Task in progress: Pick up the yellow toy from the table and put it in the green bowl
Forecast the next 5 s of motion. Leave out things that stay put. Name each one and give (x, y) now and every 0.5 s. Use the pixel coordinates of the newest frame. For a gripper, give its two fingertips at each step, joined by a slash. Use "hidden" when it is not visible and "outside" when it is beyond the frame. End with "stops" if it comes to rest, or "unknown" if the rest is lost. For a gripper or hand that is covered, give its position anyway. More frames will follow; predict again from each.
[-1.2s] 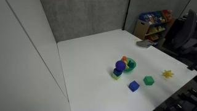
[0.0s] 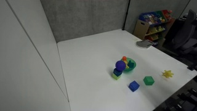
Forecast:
yellow spiky toy: (168, 74) (168, 74) (168, 74) (168, 74) (168, 74) (168, 74) (168, 74) (168, 74) (168, 74) (166, 71) (160, 63)
gripper: outside/(193, 25) (192, 35)/(188, 38) (185, 45)/(180, 48) (180, 52)/(175, 56) (179, 53)/(174, 57) (181, 56)/(173, 60) (180, 64)/(173, 67) (174, 69)/(166, 71) (171, 72)/(164, 74) (167, 72)/(163, 73) (161, 62)/(158, 63)

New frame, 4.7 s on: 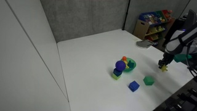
yellow spiky toy: (163, 68) (158, 59) (147, 58) (138, 59) (132, 61) (129, 63) (130, 65) stops
gripper: (164, 68)/(160, 69) (158, 58)/(154, 59) (147, 57)/(144, 58) (137, 58)/(134, 59) (131, 57)/(128, 58) (131, 57)/(125, 59) (136, 52)/(130, 55) (151, 50)/(144, 53) (164, 50)/(157, 54) (172, 40)/(165, 43) (181, 29)/(172, 31)

